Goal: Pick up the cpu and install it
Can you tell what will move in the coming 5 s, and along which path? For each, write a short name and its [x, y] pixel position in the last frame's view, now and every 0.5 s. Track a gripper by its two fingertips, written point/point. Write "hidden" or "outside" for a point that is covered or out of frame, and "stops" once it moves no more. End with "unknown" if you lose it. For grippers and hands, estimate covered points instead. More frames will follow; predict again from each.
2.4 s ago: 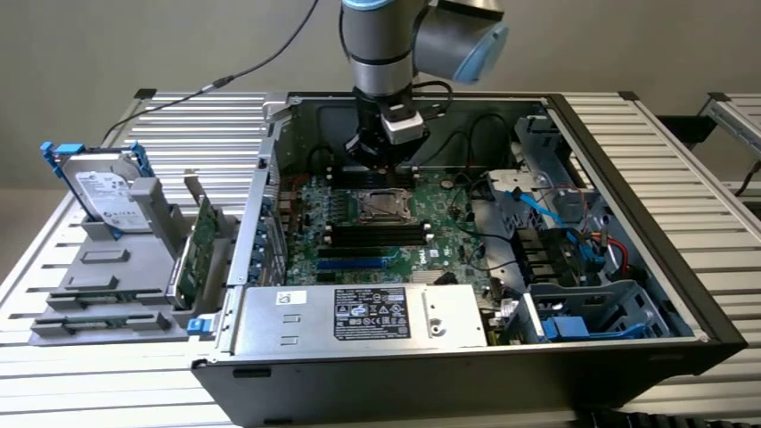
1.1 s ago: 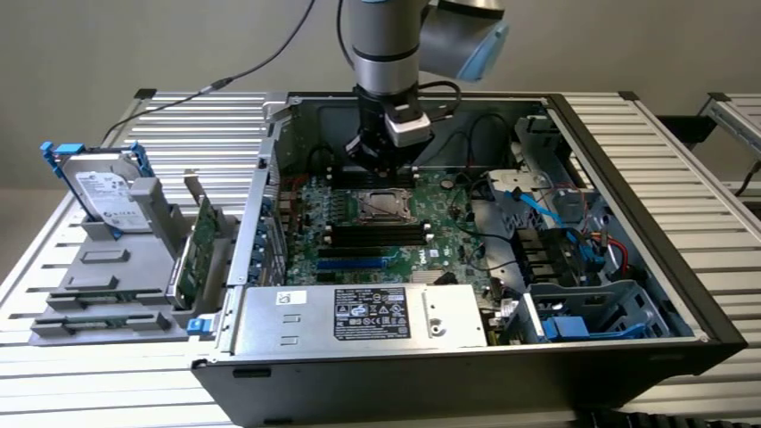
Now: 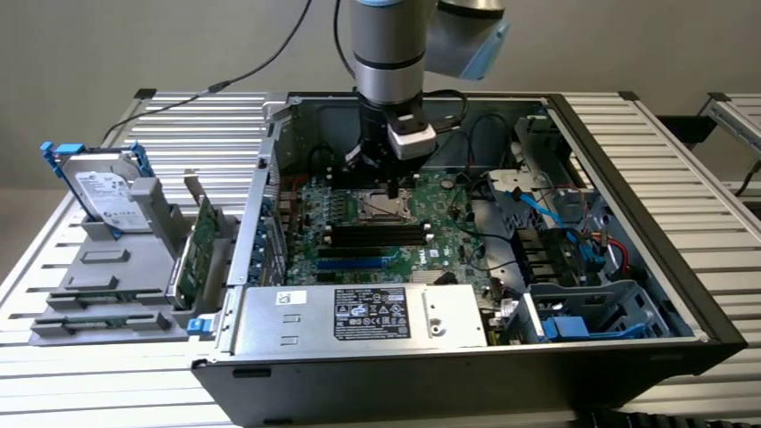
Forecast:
gripper: [392, 195]/[392, 195] [393, 198]/[393, 198] [390, 200]/[390, 200] [383, 200]/[384, 200] [376, 201]/[376, 201] [369, 202]/[369, 202] [367, 202]/[367, 202] stops

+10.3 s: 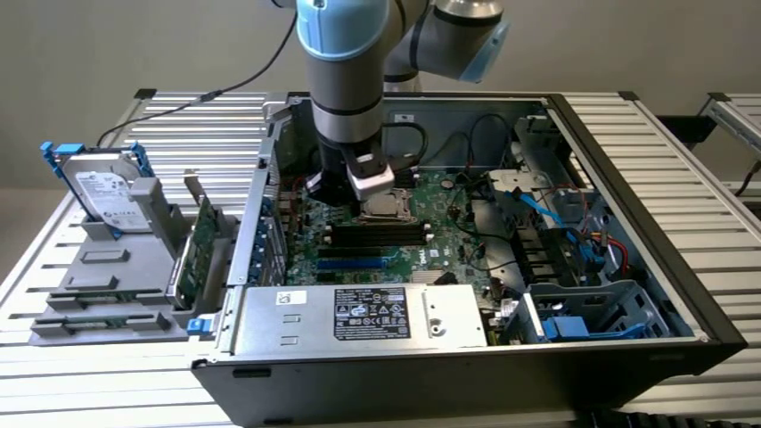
gripper: [355, 213]/[355, 212] [355, 213]/[355, 213] [355, 212]/[355, 212] [355, 210]/[355, 210] [354, 209]/[355, 208] [354, 206]/[355, 206] [354, 203]/[355, 203] [354, 199]/[355, 199] [355, 195]/[355, 195] [359, 195]/[359, 194] [361, 197]/[361, 197]

